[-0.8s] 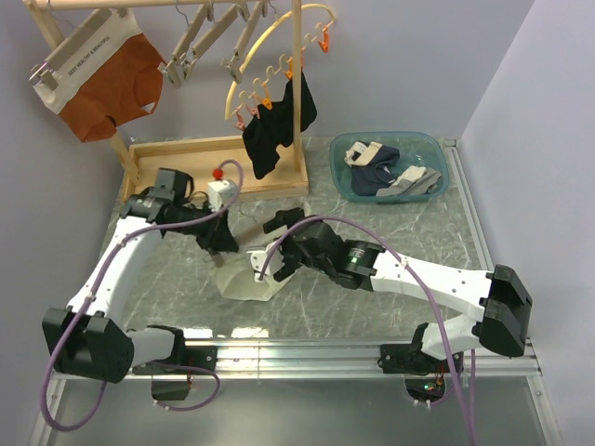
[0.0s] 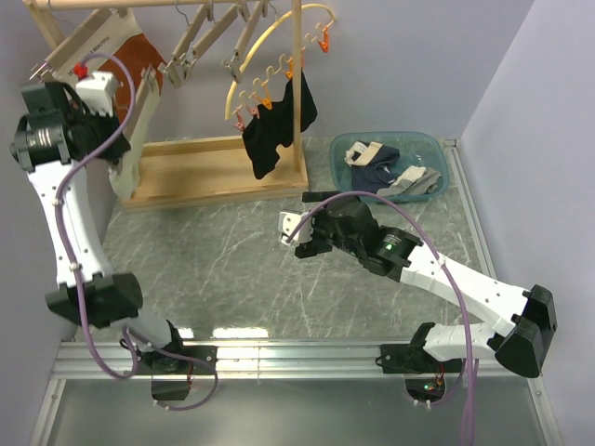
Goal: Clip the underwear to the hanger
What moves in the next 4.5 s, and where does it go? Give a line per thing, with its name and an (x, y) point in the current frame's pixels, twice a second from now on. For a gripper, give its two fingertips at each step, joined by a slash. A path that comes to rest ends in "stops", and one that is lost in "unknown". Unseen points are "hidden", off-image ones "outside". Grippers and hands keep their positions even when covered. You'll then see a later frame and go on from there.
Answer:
pale green underwear: (131, 142) (148, 84) (147, 63) (147, 56) (151, 49) (152, 47) (151, 57) (129, 86) (133, 75) (131, 80)
beige clip hanger: (132, 116) (129, 64) (125, 49) (122, 43) (127, 39) (127, 38) (122, 42) (114, 44) stops
rust orange underwear on hanger: (102, 76) (100, 76) (100, 76) (102, 75) (104, 74) (104, 74) (102, 74) (99, 74) (92, 76) (88, 78)
robot's left gripper: (127, 146)/(129, 146) (125, 94)/(126, 94) (126, 71)/(128, 71) (125, 58)/(127, 58) (131, 52)/(132, 52) (130, 50)/(134, 50) (119, 59)/(139, 59) (85, 53)/(119, 54) (89, 99)/(128, 100) (186, 222)/(212, 228)
robot's right gripper: (308, 229)/(313, 195) (308, 230)/(314, 196) (307, 231)/(313, 197) (307, 232)/(312, 198) (305, 234)/(310, 200) (303, 233)/(308, 199) (305, 236)/(310, 202) (310, 234)/(317, 199) (329, 222)/(346, 190) (355, 235)/(381, 218)

